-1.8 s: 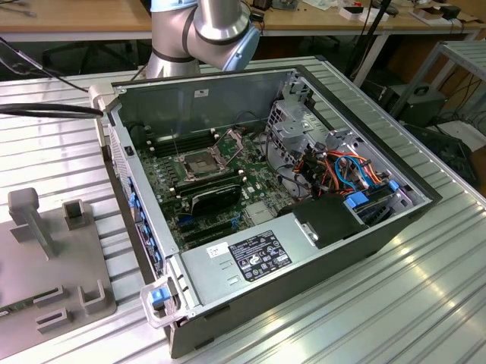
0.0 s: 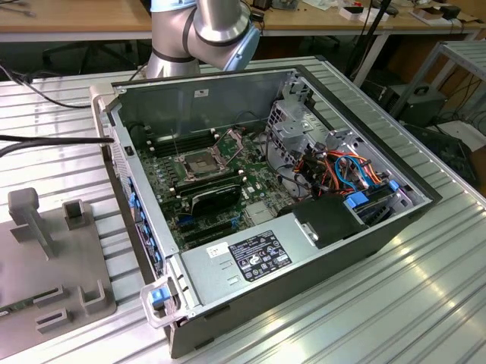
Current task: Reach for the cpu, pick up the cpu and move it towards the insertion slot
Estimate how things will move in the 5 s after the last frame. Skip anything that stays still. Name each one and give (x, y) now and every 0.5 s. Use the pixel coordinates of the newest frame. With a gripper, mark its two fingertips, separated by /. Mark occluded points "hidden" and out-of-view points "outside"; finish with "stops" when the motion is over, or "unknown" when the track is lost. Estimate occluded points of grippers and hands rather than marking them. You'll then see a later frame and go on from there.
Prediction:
gripper: outside outside outside outside (1, 293)/outside outside outside outside outside outside outside

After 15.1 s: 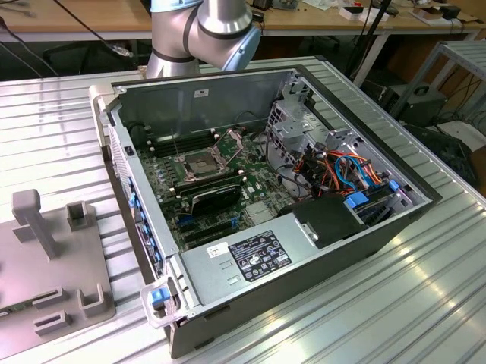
gripper: outside outside outside outside outside outside outside outside outside outside (7, 189)/outside

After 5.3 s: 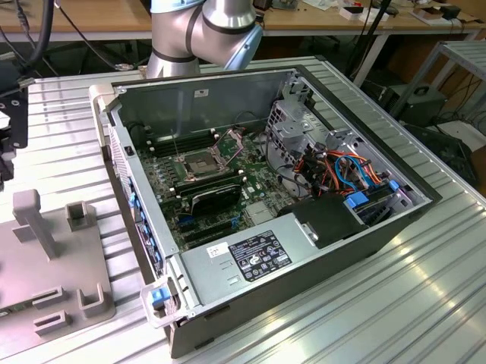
square silver CPU chip: hidden (2, 174) (7, 172) (12, 170) (21, 168) (31, 166) (41, 163) (52, 161) (59, 160) (66, 159) (73, 157)
gripper: (12, 188)/outside (22, 185)/outside (31, 183)/outside (40, 181)/outside (52, 178)/(3, 187) (61, 176)/(13, 185) (72, 174)/(25, 182) (82, 172)/(37, 180) (89, 170)/(44, 178) (89, 170)/(45, 178) (97, 168)/(53, 176)

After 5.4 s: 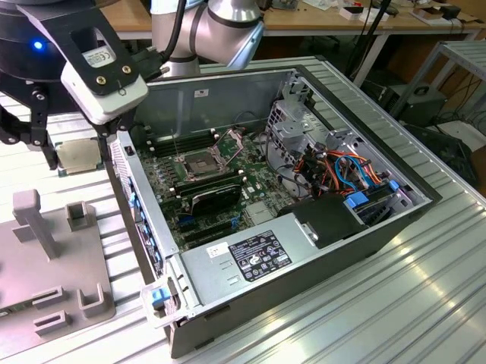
square silver CPU chip: (78, 156) (87, 155) (96, 153) (105, 151) (113, 150) (122, 148) (131, 146) (137, 145) (147, 143) (159, 141) (173, 138)
gripper: (104, 167)/(61, 174) (112, 165)/(69, 172) (120, 163)/(78, 170) (128, 161)/(87, 168) (136, 159)/(96, 166) (144, 158)/(105, 164) (151, 156)/(112, 163) (159, 154)/(121, 161) (168, 152)/(132, 158) (179, 149)/(143, 156) (189, 146)/(154, 152)

